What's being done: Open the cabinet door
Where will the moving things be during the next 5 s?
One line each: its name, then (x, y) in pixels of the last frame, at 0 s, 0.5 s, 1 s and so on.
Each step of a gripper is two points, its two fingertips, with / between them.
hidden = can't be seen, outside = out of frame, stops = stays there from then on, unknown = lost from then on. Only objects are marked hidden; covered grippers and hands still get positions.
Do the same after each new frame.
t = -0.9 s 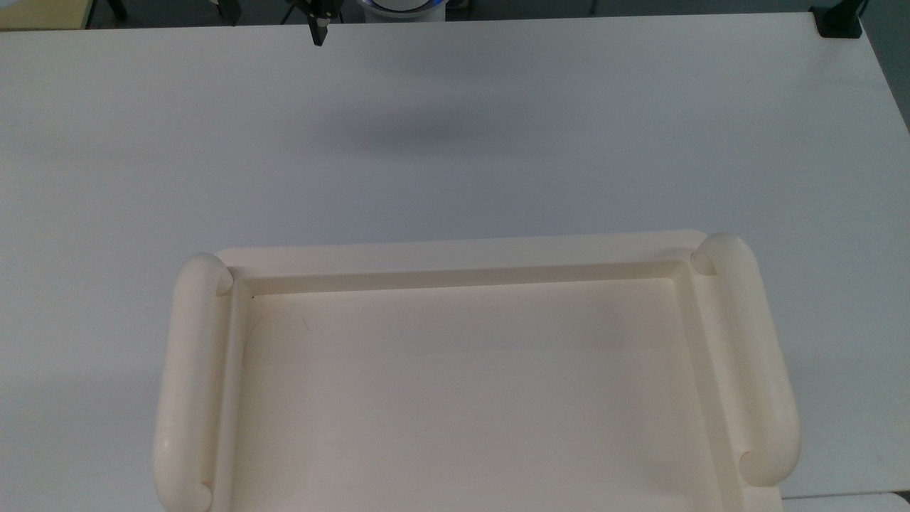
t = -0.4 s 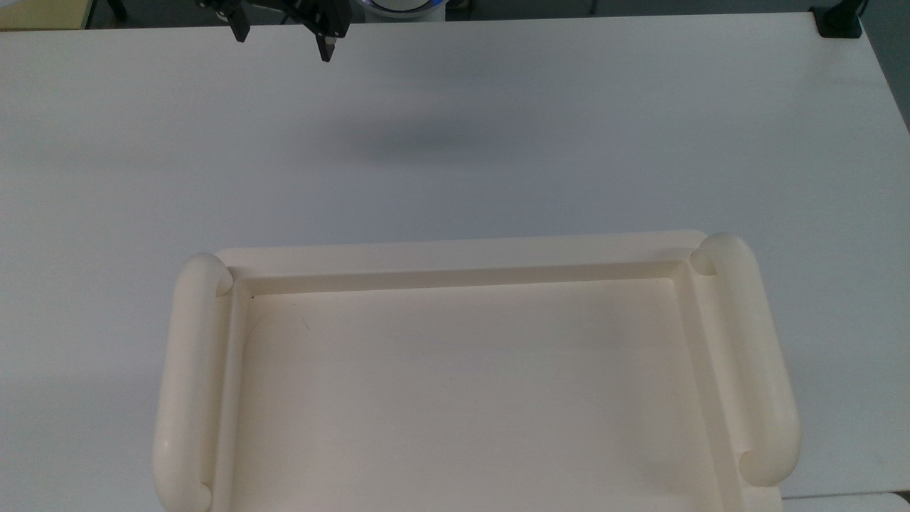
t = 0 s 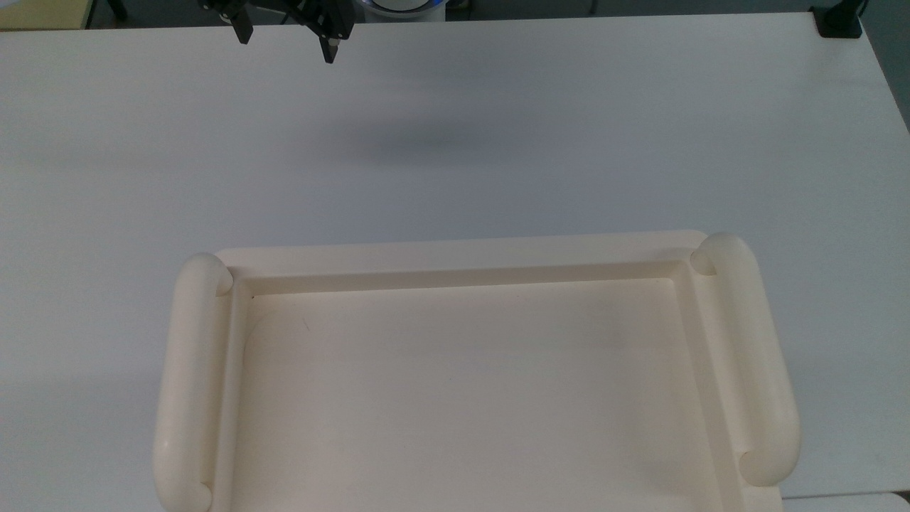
gripper: (255, 44)/(331, 61) (256, 46)/(332, 63) (289, 116)/(371, 128) (377, 163)/(469, 164) (481, 215)/(579, 207) (502, 247)/(607, 241) (533, 268)/(633, 264) (542, 287)/(618, 286) (560, 304)/(608, 305) (563, 305)/(608, 305) (577, 306)/(596, 306)

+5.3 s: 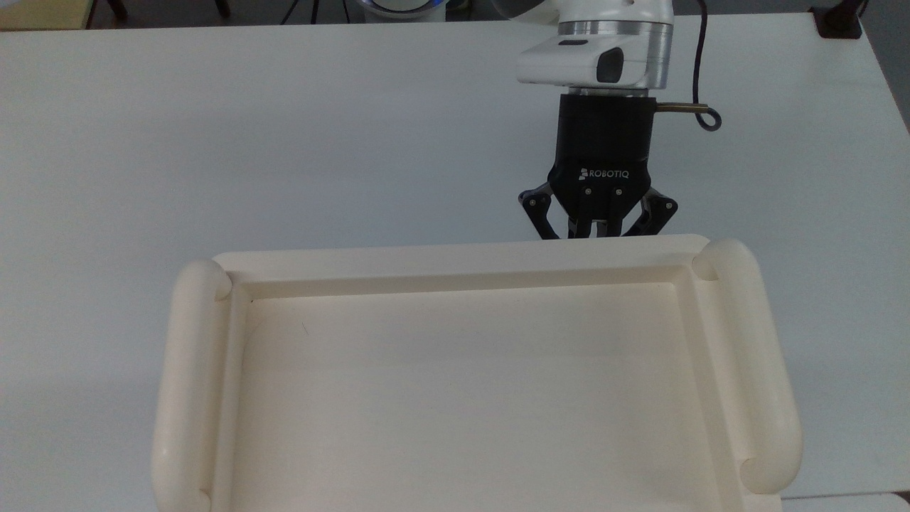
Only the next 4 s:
cream cabinet door: hidden hidden (452, 271) (426, 232) (393, 203) (369, 191) (361, 187) stops
gripper: (580, 305)/(595, 306) (578, 293)/(592, 294) (564, 257)/(580, 257) (463, 160)/(526, 162) (358, 73)/(442, 76) outside outside outside/(304, 1) outside/(296, 8)

